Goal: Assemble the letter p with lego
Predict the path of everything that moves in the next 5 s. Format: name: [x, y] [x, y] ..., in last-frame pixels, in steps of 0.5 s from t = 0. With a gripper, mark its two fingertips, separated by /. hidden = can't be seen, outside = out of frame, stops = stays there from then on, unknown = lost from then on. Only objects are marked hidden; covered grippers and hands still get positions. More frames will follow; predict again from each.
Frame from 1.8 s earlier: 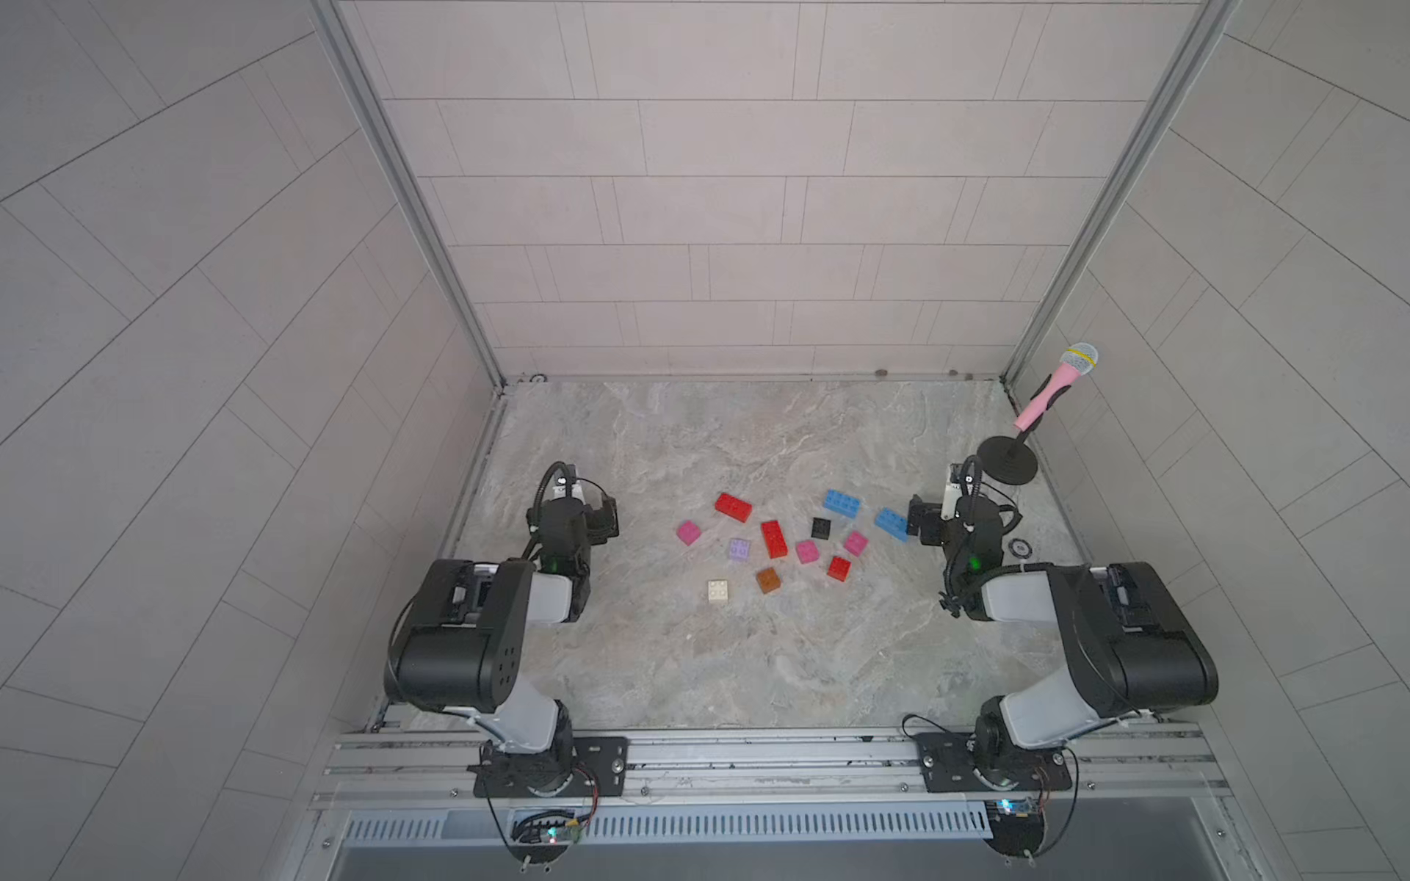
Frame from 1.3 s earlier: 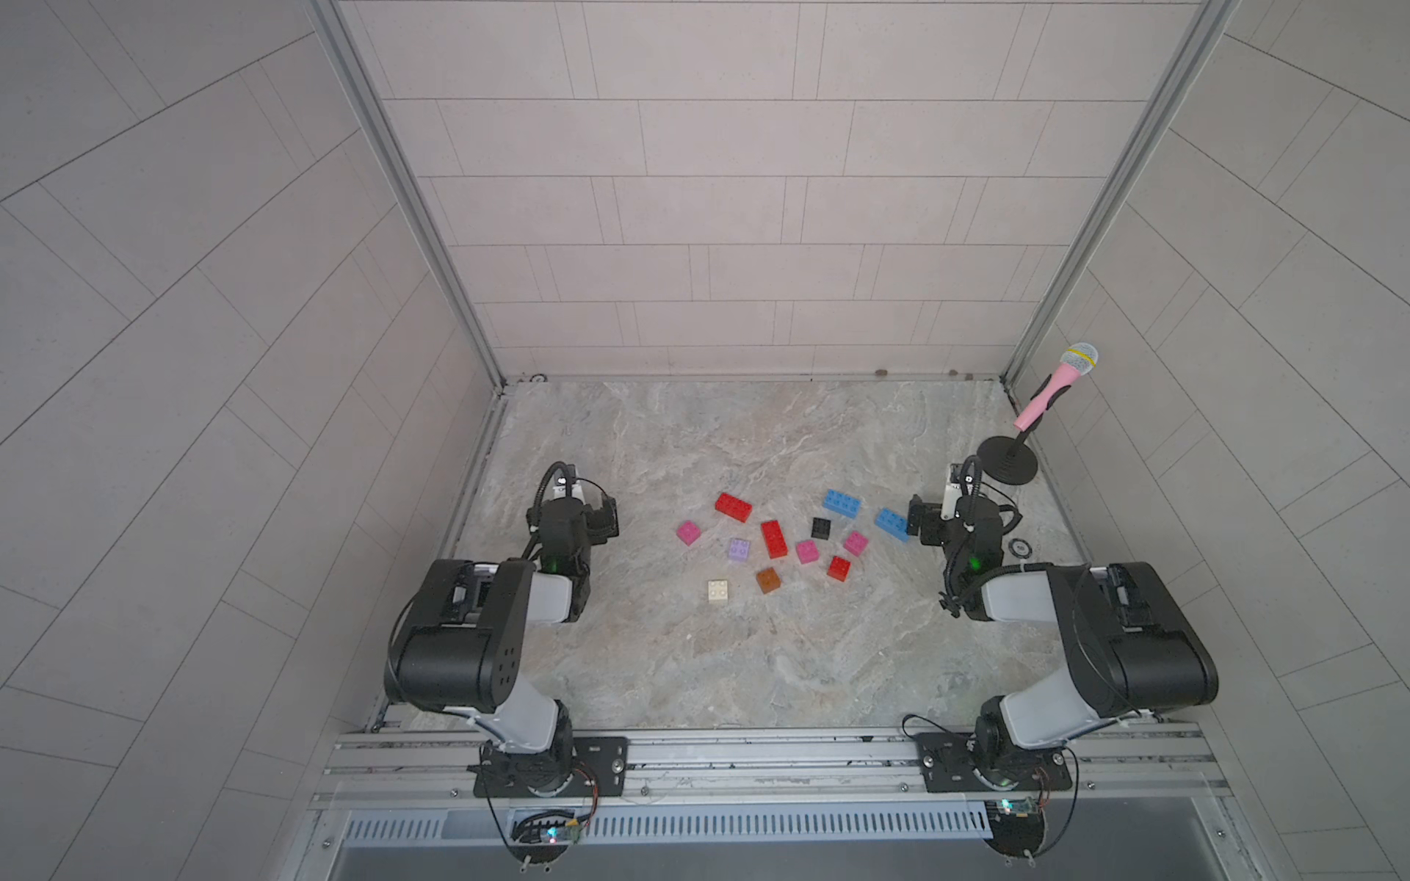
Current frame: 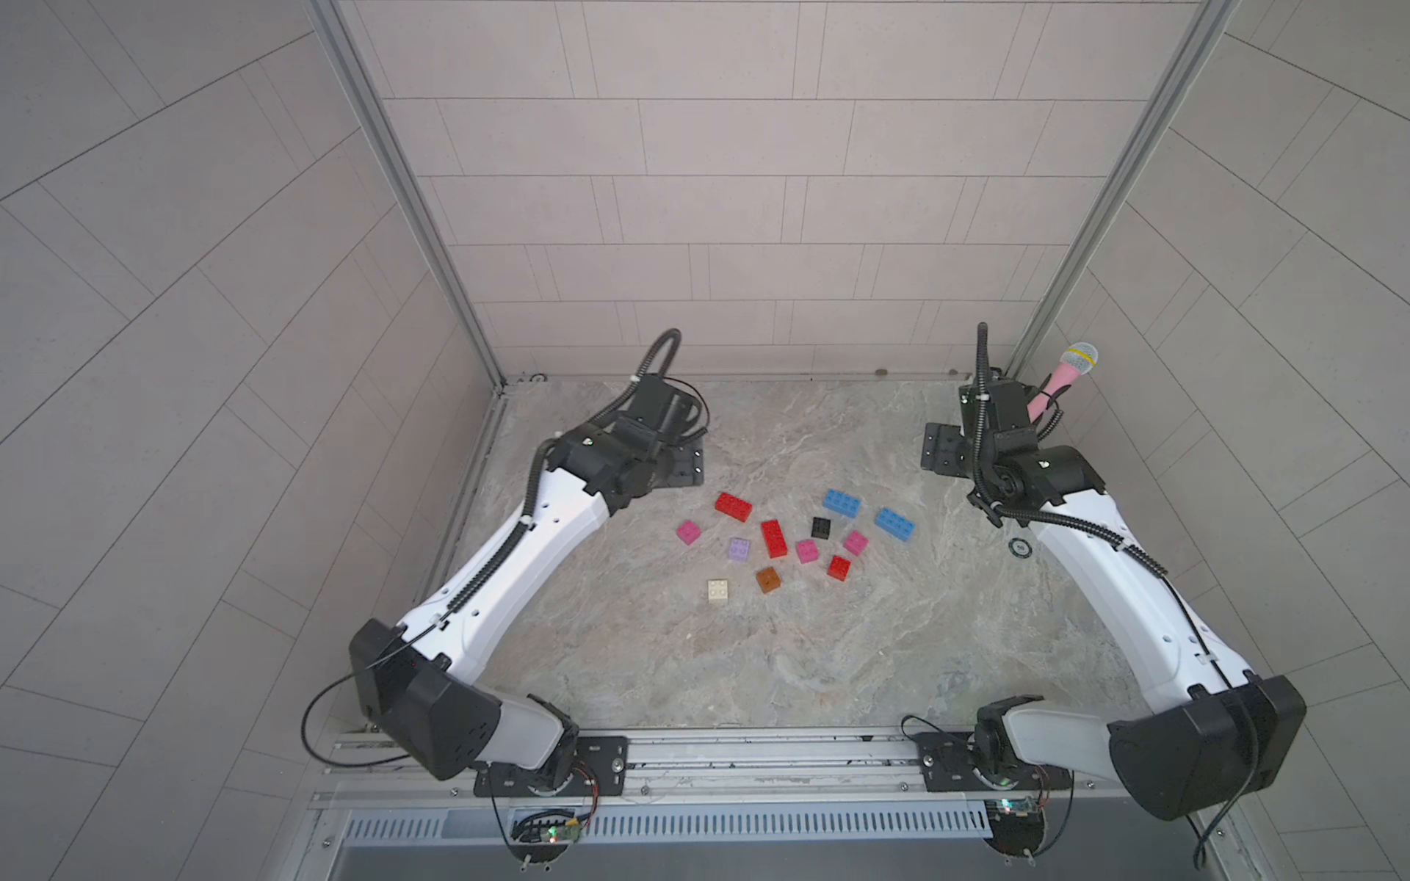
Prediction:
left gripper: [701, 485]/[701, 452] [751, 529]/[775, 519] [790, 562]/[834, 570] [788, 557]/[829, 560] [786, 554]/[826, 557] [792, 551]/[823, 555] [795, 549]/[820, 553] [795, 548]/[820, 553] [796, 544]/[821, 550] [799, 538]/[823, 545] [804, 531]/[827, 538]

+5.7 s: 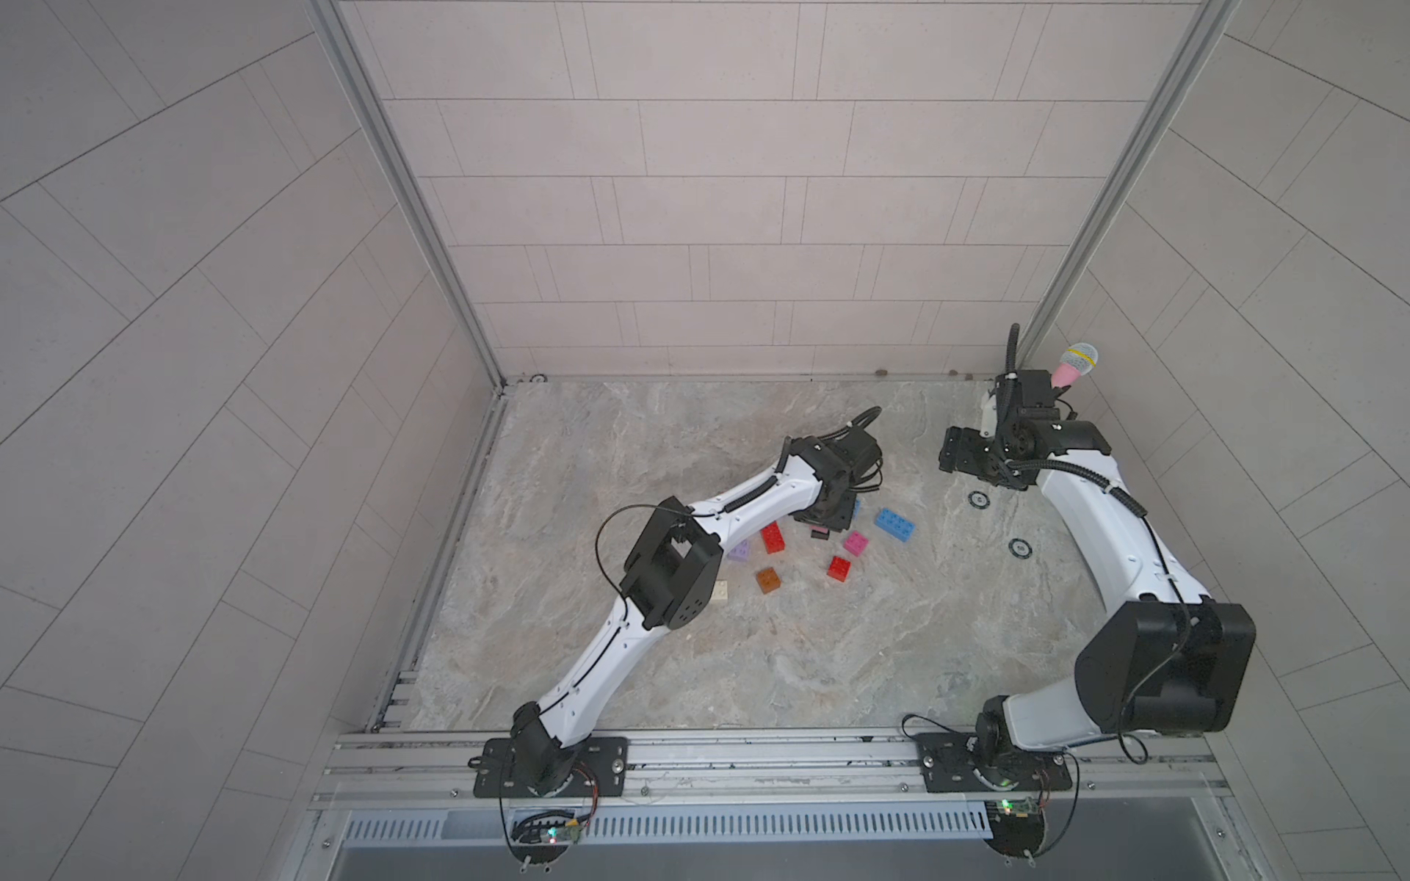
small pink square brick: [822, 524] [821, 524] [820, 524] [816, 524] [813, 524] [803, 528] [793, 534] [786, 540] hidden hidden [800, 551]
small black square brick: [820, 529] [819, 529] [818, 529] [816, 530] [813, 531] [803, 533] [793, 539] [786, 544] hidden hidden [800, 557]
left gripper: [811, 522]/[833, 529] [810, 522]/[832, 529] [809, 522]/[831, 529] [805, 522]/[829, 529] [802, 522]/[826, 529] [792, 526]/[816, 533] [782, 532]/[806, 539] [778, 541]/[802, 548] [784, 551]/[808, 557] [785, 555]/[813, 562] [778, 541]/[811, 549]
right gripper: [941, 469]/[947, 434] [941, 469]/[947, 434] [941, 469]/[947, 434] [941, 469]/[947, 434] [941, 469]/[947, 434] [941, 469]/[947, 434] [941, 469]/[947, 434] [941, 469]/[947, 434] [941, 469]/[947, 434] [941, 469]/[947, 434] [900, 486]/[896, 450]

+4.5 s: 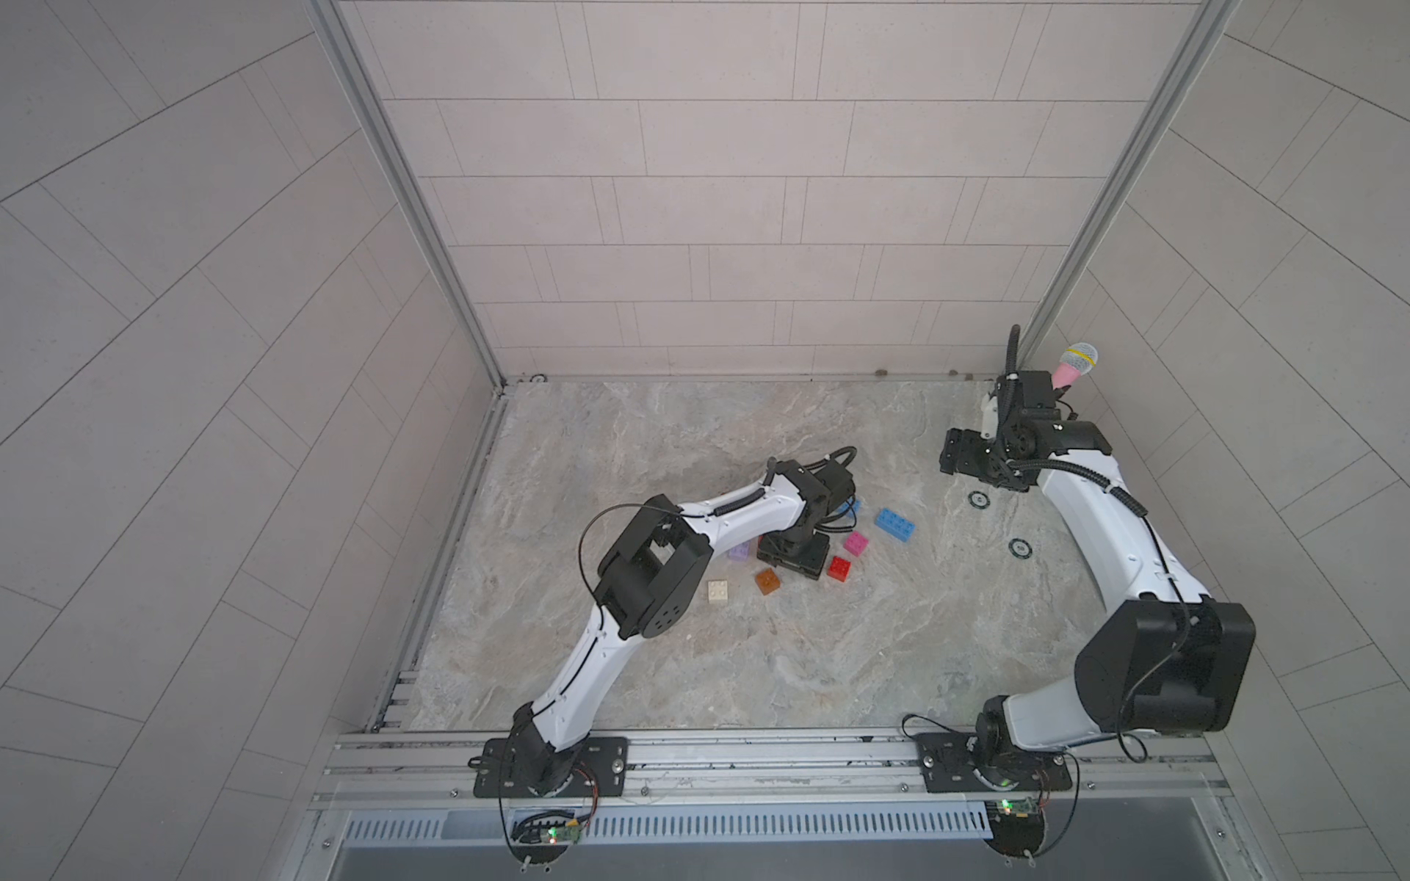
left gripper: [784, 555]/[813, 562] [778, 540]/[811, 548] [740, 548]/[762, 529] [744, 545]/[764, 520] [745, 544]/[765, 517] [746, 544]/[766, 516] [747, 544]/[767, 515] [747, 544]/[767, 515] [742, 549]/[762, 519] [716, 557]/[734, 513] [694, 573]/[714, 517]
right gripper: [941, 469]/[947, 434] [897, 487]/[892, 452] [837, 509]/[855, 485] [834, 510]/[853, 488] [833, 511]/[852, 490] [835, 511]/[851, 493] [835, 513]/[850, 495] [835, 513]/[850, 497] [833, 516]/[849, 499] [825, 524]/[837, 506] [816, 553]/[822, 533]

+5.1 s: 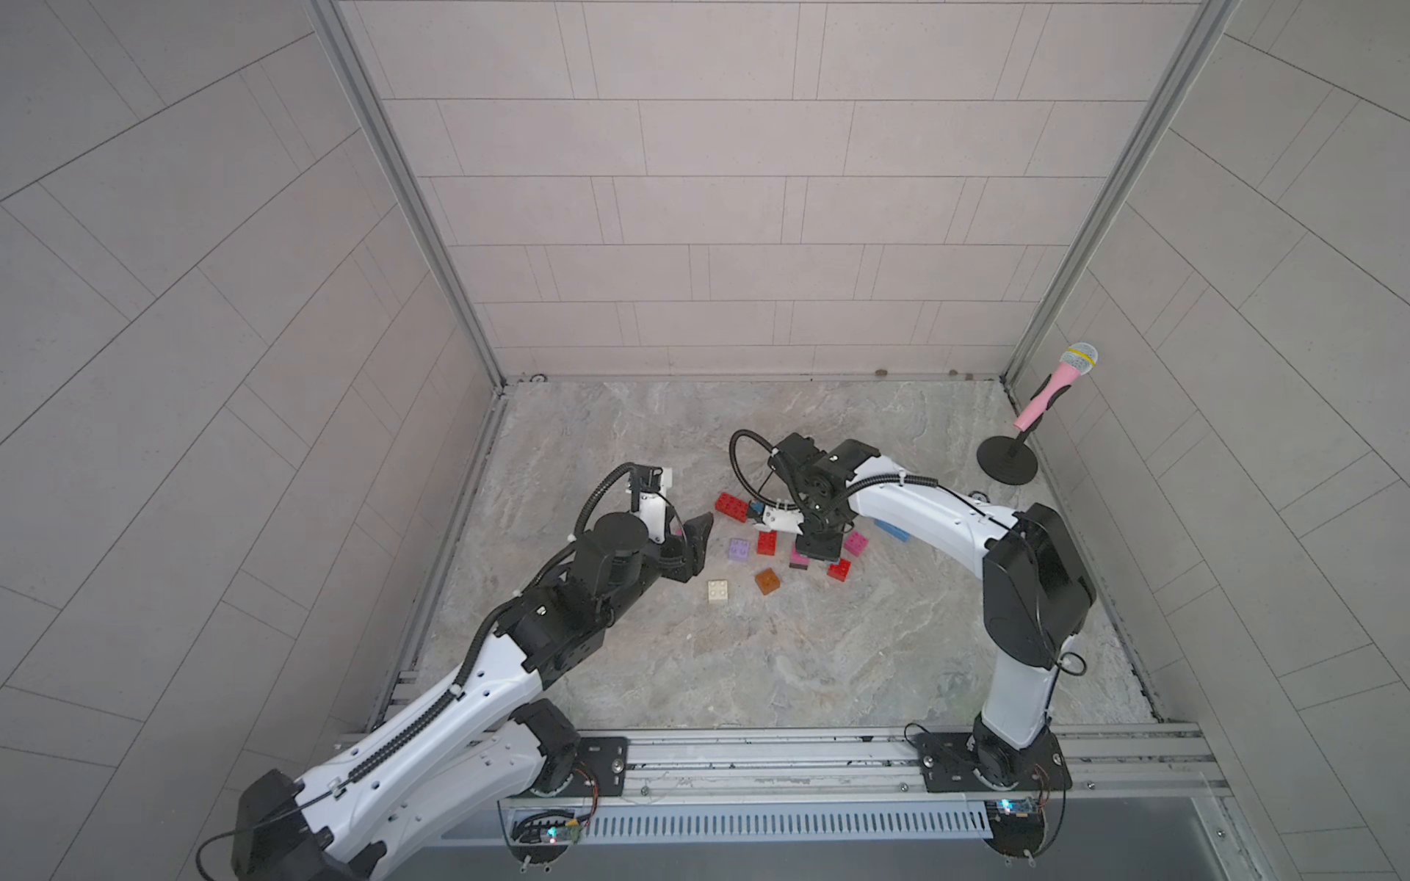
right gripper: [815, 557]/[820, 537] [813, 557]/[817, 537] [810, 556]/[815, 536] [809, 555]/[814, 536] [812, 557]/[817, 537] [812, 558]/[815, 537] [811, 559]/[813, 537] [808, 559]/[811, 537] [806, 556]/[809, 531] [815, 540]/[827, 526] [841, 515]/[868, 535]

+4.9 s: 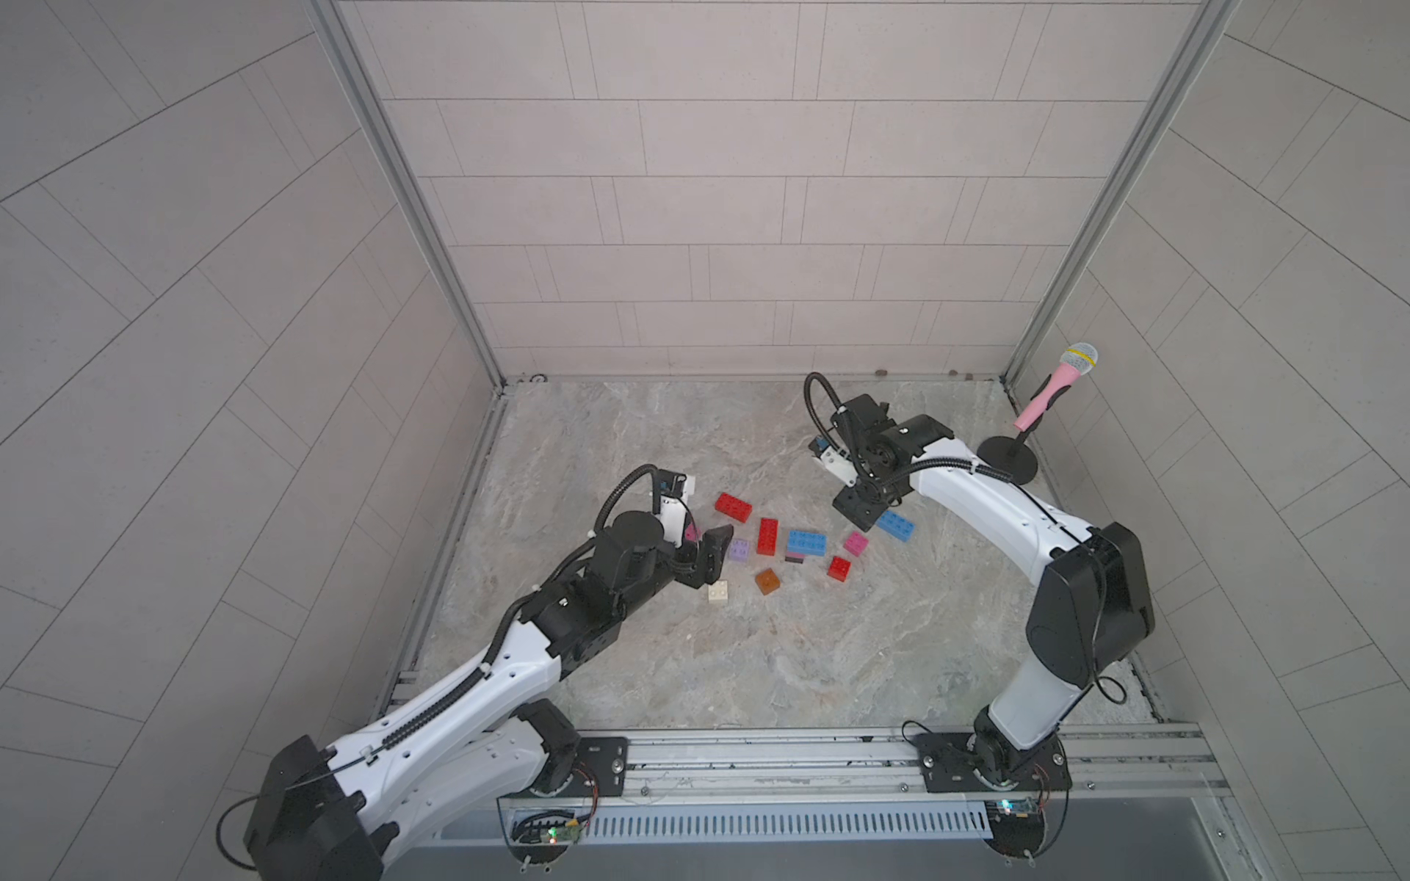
right gripper: [842, 511]/[868, 531] [837, 531]/[866, 551] [842, 533]/[861, 548] [836, 533]/[857, 546] [822, 532]/[845, 539] [808, 531]/[832, 534] [796, 535]/[820, 537] stops

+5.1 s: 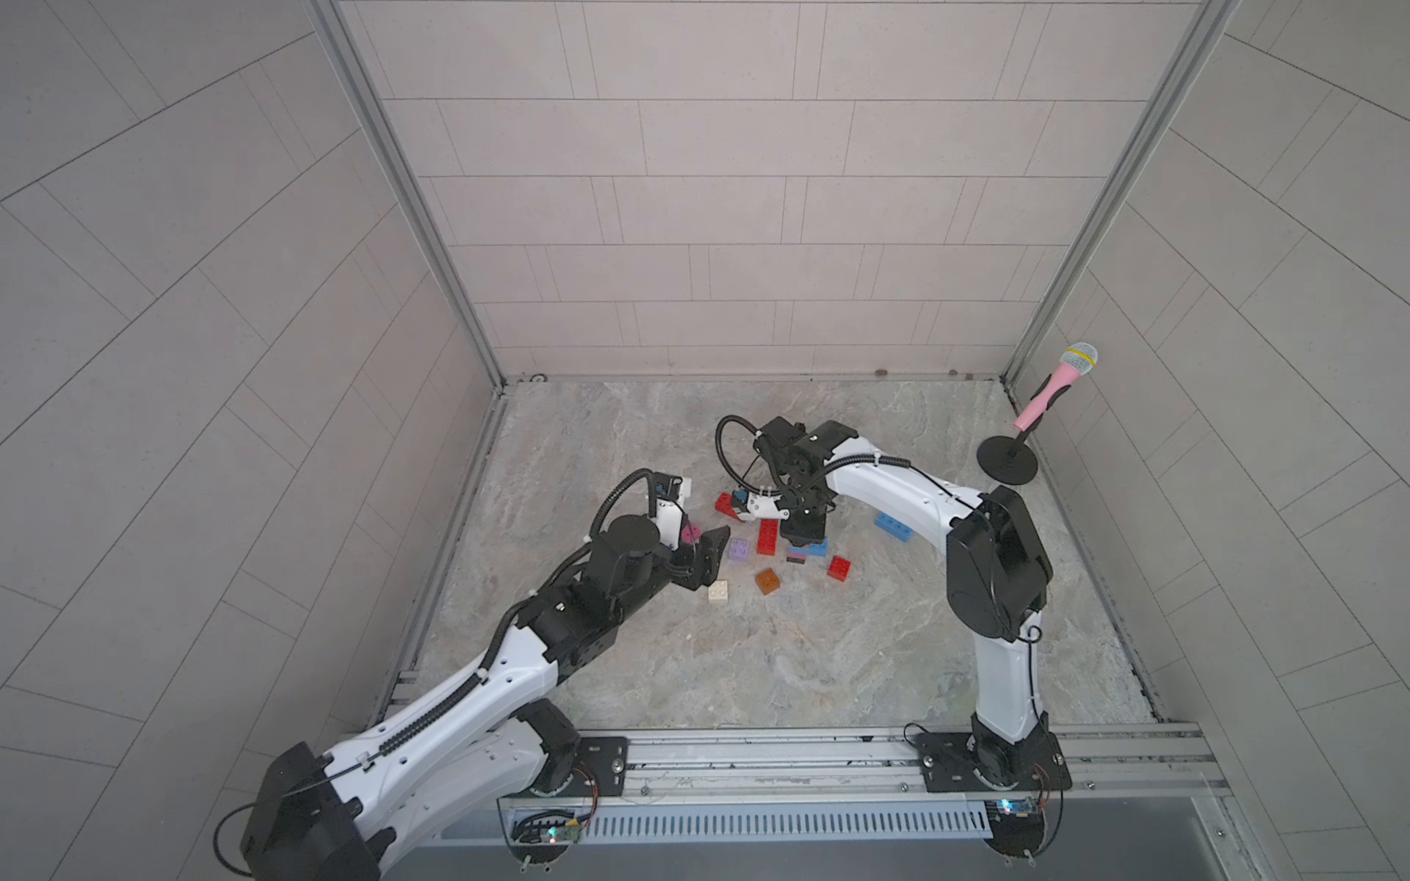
right gripper: [791, 540]/[815, 542] [791, 540]/[815, 542] [791, 542]/[815, 544] [791, 545]/[816, 548] [793, 557]/[819, 563] [794, 552]/[828, 563] [808, 569]/[836, 591] [813, 560]/[837, 581] [814, 562]/[840, 580] stops

